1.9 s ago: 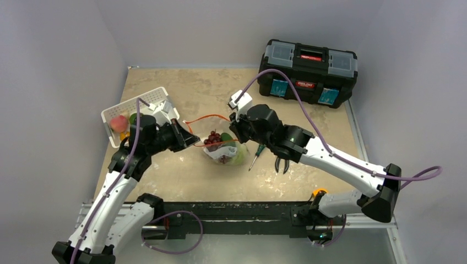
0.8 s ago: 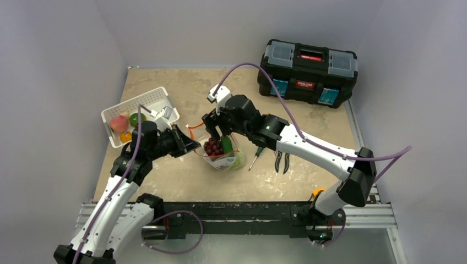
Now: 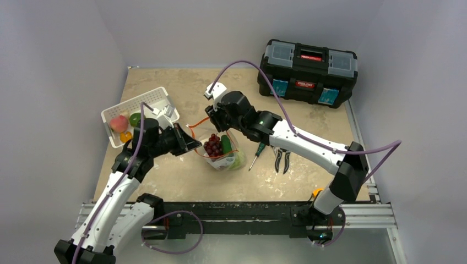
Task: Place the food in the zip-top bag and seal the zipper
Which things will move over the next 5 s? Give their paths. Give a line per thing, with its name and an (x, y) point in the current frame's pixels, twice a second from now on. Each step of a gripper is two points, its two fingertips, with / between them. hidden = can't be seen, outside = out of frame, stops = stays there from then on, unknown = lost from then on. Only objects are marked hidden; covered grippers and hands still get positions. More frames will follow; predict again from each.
pale green cabbage: (234, 159) (234, 157) (237, 152) (241, 150) stops
white oblong vegetable: (207, 141) (207, 141) (212, 134) (215, 133) (215, 134) stops
robot's left gripper: (200, 143)/(201, 143) (197, 142)/(202, 140) (169, 139)/(184, 137) (150, 138)/(170, 134) (144, 127)/(166, 120) (124, 121)/(143, 107) (106, 123)/(125, 110) (107, 120)/(120, 112) (111, 125)/(125, 117) (111, 129)/(126, 119) (116, 127)/(127, 120)
robot's right gripper: (212, 120)/(218, 114) (215, 114)/(216, 113) (222, 113)/(223, 112) (224, 114)/(225, 113) (223, 115)/(225, 114) (223, 116)/(224, 115) (220, 117)/(221, 116) (216, 117)/(217, 117) stops

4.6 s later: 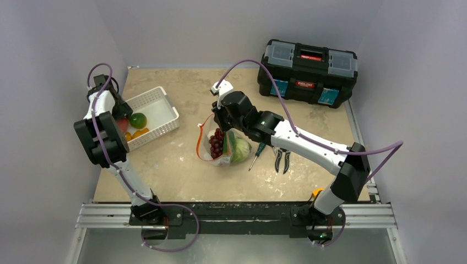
clear zip-top bag with orange zipper: (223, 141) (223, 141) (223, 141) (228, 136) stops
pink-red peach: (120, 124) (123, 123) (134, 102) (190, 85) (226, 109) (227, 118) (225, 131) stops
bunch of dark red grapes: (217, 143) (217, 143) (217, 143) (220, 137) (225, 133) (223, 135) stops
dark green cucumber: (228, 143) (228, 143) (228, 143) (231, 135) (235, 133) stops
robot's left gripper: (111, 129)/(127, 119) (117, 125)/(128, 118) (127, 107)/(138, 98) (184, 86)/(191, 87) (221, 105)/(226, 114) (221, 112)/(229, 122) (218, 109)/(230, 123) (185, 96)/(206, 108) (133, 96)/(157, 90) (126, 122)/(141, 106) (130, 122)/(143, 108)
robot's right gripper: (215, 118)/(216, 118) (215, 119)/(216, 118) (215, 119)/(216, 118) (227, 109)/(228, 109) (236, 104)/(237, 105) (234, 106)/(235, 106) stops

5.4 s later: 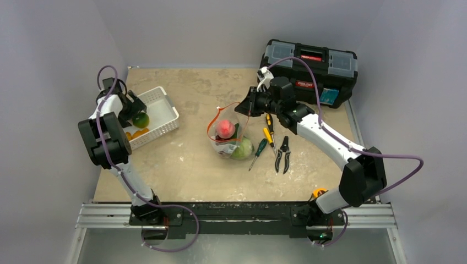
clear zip-top bag with orange zipper: (230, 134) (232, 135) (232, 135) (232, 135) (232, 135) (232, 135) (232, 135) (227, 136) (215, 138) (209, 143) (210, 143)
pink-red peach: (225, 129) (229, 130) (229, 131) (228, 131) (228, 131) (230, 129) (232, 126) (228, 128) (219, 132) (213, 142) (214, 142)
green-yellow citrus fruit: (141, 120) (141, 118) (169, 91) (210, 100) (222, 112) (225, 123) (223, 134) (216, 137) (204, 137) (194, 138) (194, 140)
dark green cucumber: (235, 133) (238, 135) (239, 135) (239, 135) (239, 135) (239, 135) (239, 136) (233, 138) (220, 143) (214, 154) (214, 153)
pale green cabbage: (242, 149) (245, 149) (245, 149) (245, 149) (245, 149) (245, 149) (245, 149) (239, 150) (225, 152) (210, 160) (211, 156)
robot's left gripper: (131, 124)/(145, 112) (136, 121)/(144, 114) (165, 91)/(173, 86) (221, 105)/(228, 112) (223, 112)/(231, 119) (223, 111)/(234, 122) (211, 104)/(224, 113) (219, 115)/(222, 117) (213, 109)/(213, 109) (211, 113)/(212, 114) (216, 124)/(217, 124)
robot's right gripper: (236, 109)/(237, 109) (238, 110)/(239, 110) (237, 111)/(238, 111) (236, 110)/(237, 110) (236, 109)/(237, 109) (236, 109)/(237, 109) (236, 109)/(237, 109) (236, 109)/(237, 109) (222, 120)/(223, 120) (198, 135)/(200, 134) (212, 139)/(222, 129)

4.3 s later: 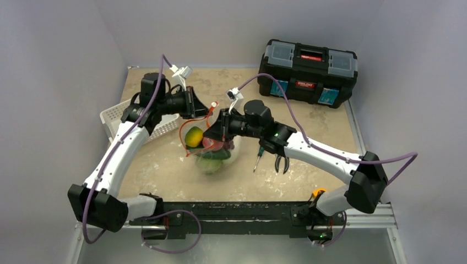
clear zip-top bag with orange zipper: (209, 144) (209, 143) (210, 142) (213, 149) (216, 157) (216, 157) stops
pink-red peach: (213, 141) (214, 142) (214, 143) (218, 149) (223, 155) (218, 158) (213, 161) (214, 160) (217, 160) (216, 163) (216, 165)
green-yellow citrus fruit: (194, 137) (194, 139) (193, 141) (200, 155) (208, 168) (202, 165) (196, 162) (197, 160) (200, 162) (199, 164) (198, 166)
bunch of dark red grapes: (226, 144) (224, 141) (223, 139) (220, 144) (218, 149) (221, 151) (225, 154) (229, 154) (232, 154) (232, 156) (231, 158)
dark green cucumber: (215, 154) (214, 153) (214, 153) (221, 158) (227, 163) (225, 166) (222, 169) (224, 168) (227, 166) (226, 170) (225, 172)
pale green cabbage: (210, 162) (211, 157) (212, 153) (217, 161) (222, 168) (221, 170) stops
white oblong vegetable: hidden hidden (236, 142) hidden hidden hidden (246, 156) (249, 155) (250, 155) (250, 158) (250, 159)
robot's left gripper: (212, 112)/(212, 112) (215, 123)/(216, 123) (217, 125)/(217, 125) (216, 128)/(216, 129) (215, 131)/(215, 131) (217, 134)/(217, 134) (214, 133)/(216, 136) (208, 137)/(215, 146) (214, 143)/(215, 144) (214, 144)/(216, 146) (222, 131)/(226, 136)
robot's right gripper: (204, 133)/(205, 133) (202, 142)/(212, 134) (232, 126)/(241, 115) (231, 135)/(234, 121) (227, 136)/(228, 124) (217, 139)/(215, 129) (216, 139)/(216, 138) (218, 135)/(218, 135) (219, 141)/(219, 137) (219, 142)/(218, 141) (219, 143)/(219, 142)

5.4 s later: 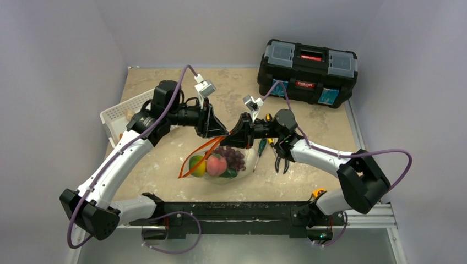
robot's left gripper: (226, 129)/(229, 132) (229, 131)/(230, 133) (229, 132)/(230, 133) (227, 136)/(227, 136) (222, 139)/(222, 140) stops
robot's right gripper: (220, 143)/(219, 143) (220, 144)/(219, 143) (220, 144)/(220, 143) (222, 143)/(222, 142) (222, 143)/(222, 142) (217, 147)/(216, 143) (223, 138)/(223, 137) (222, 136)/(223, 132) (223, 151)/(223, 132) (215, 161)/(212, 144) (215, 149)/(215, 148)

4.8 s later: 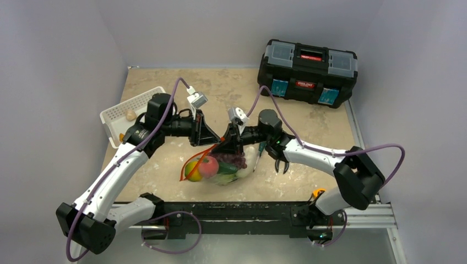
robot's left gripper: (221, 140)/(221, 140) (221, 139)/(221, 140) (216, 143)/(217, 143) (215, 142)/(218, 145) (211, 143)/(217, 150) (216, 149)/(217, 149) (216, 149)/(217, 149) (217, 148)/(217, 149) (217, 148)/(217, 149) (220, 142)/(224, 145) (220, 133)/(221, 133)
robot's right gripper: (212, 151)/(212, 150) (218, 144)/(218, 143) (220, 145)/(220, 145) (221, 142)/(221, 142) (221, 140)/(221, 140) (223, 140)/(221, 138) (220, 126)/(221, 122) (215, 128)/(216, 126) stops

